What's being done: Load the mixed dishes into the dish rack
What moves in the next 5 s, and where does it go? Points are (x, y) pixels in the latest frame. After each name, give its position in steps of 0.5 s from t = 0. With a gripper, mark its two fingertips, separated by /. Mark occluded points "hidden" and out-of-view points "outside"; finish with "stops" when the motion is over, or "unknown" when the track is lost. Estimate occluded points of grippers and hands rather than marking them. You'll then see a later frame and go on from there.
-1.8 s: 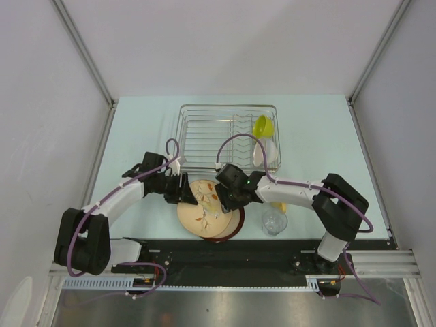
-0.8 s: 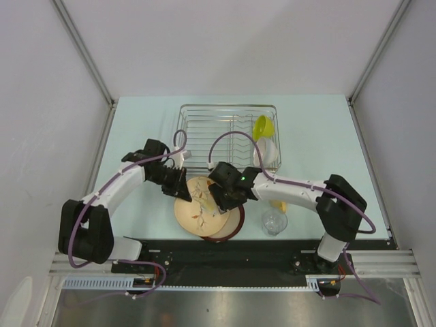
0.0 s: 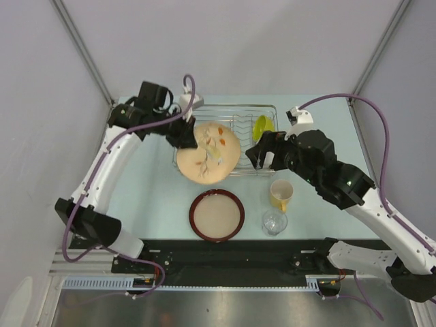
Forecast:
beige floral plate: (208, 153) (225, 114) (234, 110) (238, 111) (242, 112) (245, 117) (242, 120) (241, 123) (239, 126) stops
robot's left gripper: (195, 145)/(196, 146) (215, 102)/(216, 105) (227, 97)/(228, 100) (232, 99)/(233, 101) (236, 100)/(237, 103) (239, 103)/(239, 106) (236, 107)/(236, 109) (235, 112)/(235, 114) (234, 103)/(238, 121) (231, 100)/(237, 121) (206, 113)/(216, 135)
robot's right gripper: (247, 151)/(271, 149) (276, 141)/(300, 143) (288, 142)/(311, 147) (284, 144)/(305, 149) (283, 147)/(304, 152) (282, 148)/(303, 153) (282, 148)/(303, 153) (282, 148)/(303, 153) (282, 148)/(302, 153) (281, 149)/(302, 154) (273, 160)/(294, 164)

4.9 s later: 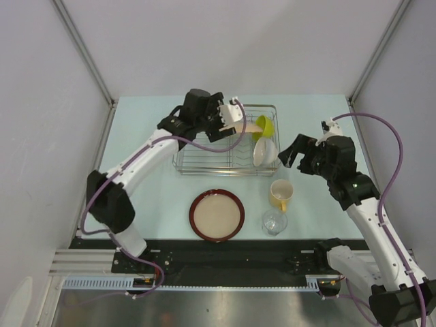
robot's left gripper: (216, 108)/(225, 130) (187, 138)/(199, 158) (182, 184)/(190, 198) (184, 196)/(191, 208) (187, 200)/(194, 210) (192, 203)/(198, 211) stops
robot's right gripper: (279, 155)/(300, 160) (243, 182)/(264, 180) (227, 202)/(247, 197) (225, 210)/(245, 205) (224, 216)/(245, 211) (221, 224)/(242, 218) (211, 221)/(231, 217) (207, 217)/(226, 212) (219, 222)/(240, 213) (231, 237)/(250, 225) (230, 238)/(248, 225)

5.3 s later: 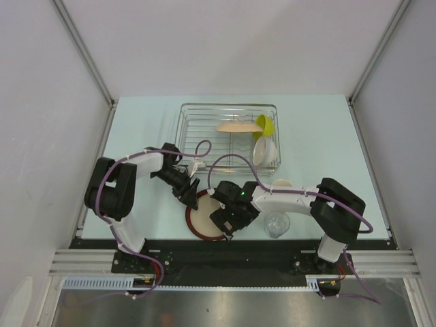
red-rimmed plate: (213, 215) (211, 214) (206, 208) (198, 200) (198, 200) (197, 196) (193, 193) (193, 192) (188, 197) (190, 195) (202, 166)
robot's left gripper: (193, 203)/(197, 208) (194, 201)/(198, 206) (188, 197)/(193, 203) (182, 188)/(187, 196) (183, 187)/(184, 197) (186, 184)/(188, 193) (203, 175)/(203, 183) (204, 176)/(204, 183) (188, 188)/(189, 190) (188, 188)/(190, 191) (185, 158)/(187, 162)
robot's right gripper: (228, 238)/(245, 224) (223, 239)/(240, 224) (216, 234)/(233, 218) (206, 224)/(223, 209) (205, 224)/(223, 209) (205, 223)/(223, 209) (198, 217)/(215, 201) (198, 217)/(215, 201) (200, 210)/(218, 196) (200, 207)/(219, 193) (231, 151)/(258, 144)

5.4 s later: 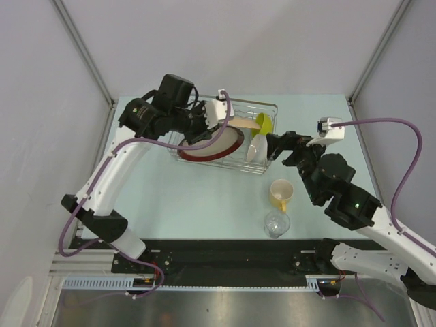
beige floral plate: (237, 122) (237, 122) (237, 122) (237, 123) (238, 126) (241, 127) (244, 128) stops
red-rimmed plate: (211, 144) (227, 132) (231, 135) (231, 141) (231, 146) (235, 147) (238, 149) stops
wire dish rack: (225, 134) (225, 134) (225, 134) (225, 134) (225, 136) (228, 138) (231, 139) stops
lime green bowl: (262, 125) (262, 125) (262, 125) (262, 126) (263, 128) (266, 129) (268, 130) stops
white bowl: (259, 149) (259, 149) (259, 149) (259, 150) (259, 153) (263, 154) (267, 155) stops
robot's left gripper: (209, 130)/(210, 136) (227, 123)/(228, 129) (235, 125)/(235, 130) (233, 133)/(233, 138) (234, 139)/(233, 144) (240, 141)/(239, 146) (244, 144)/(243, 149) (243, 138)/(239, 160) (216, 113)/(219, 139) (172, 124)/(187, 141) (178, 131)/(193, 145)
robot's right gripper: (269, 133)/(297, 134) (299, 131)/(323, 139) (295, 138)/(316, 146) (292, 139)/(313, 147) (291, 141)/(311, 150) (291, 141)/(311, 150) (290, 141)/(311, 150) (290, 142)/(310, 150) (284, 152)/(304, 161) (280, 143)/(300, 153) (278, 145)/(298, 154)

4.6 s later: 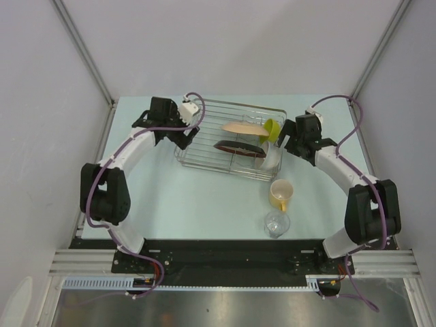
yellow mug: (281, 195) (281, 195) (281, 195) (281, 195) (281, 195) (281, 195) (281, 195) (281, 195) (282, 197) (290, 192) (273, 159)
robot's left gripper: (176, 127)/(191, 142) (178, 139)/(192, 152) (178, 146)/(191, 159) (180, 157)/(193, 170) (175, 156)/(190, 170) (164, 126)/(183, 142) (158, 129)/(179, 144) (156, 131)/(177, 146) (156, 133)/(177, 148) (153, 133)/(175, 147) (179, 122)/(194, 135)
robot's right gripper: (278, 143)/(298, 152) (279, 146)/(300, 155) (282, 146)/(302, 155) (283, 139)/(303, 149) (288, 126)/(310, 136) (278, 170)/(302, 176) (283, 193)/(305, 200) (284, 197)/(302, 203) (290, 200)/(293, 201) (297, 193)/(300, 195) (276, 148)/(278, 149)

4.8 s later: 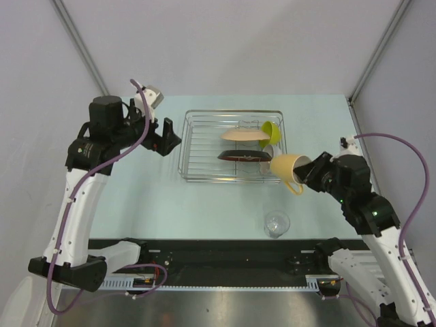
yellow mug: (290, 170) (251, 143) (238, 142) (234, 145) (231, 145) (224, 143) (218, 140) (215, 137) (212, 135) (208, 135) (206, 135)
robot's left gripper: (159, 126)/(180, 139) (205, 130)/(206, 133) (216, 137)/(211, 140) (215, 140)/(212, 143) (217, 134)/(213, 137) (220, 140)/(215, 142) (218, 138)/(214, 140) (215, 135)/(215, 138) (216, 136)/(216, 139) (209, 136)/(208, 137) (200, 119)/(206, 121)
robot's right gripper: (295, 169)/(297, 170) (253, 141)/(254, 142) (235, 141)/(235, 142) (233, 142)/(234, 143) (232, 145)/(233, 146) (224, 142)/(224, 143) (216, 139)/(216, 140) (211, 136)/(212, 137) (208, 138)/(208, 141) (222, 135)/(224, 141) (264, 127)/(269, 136)

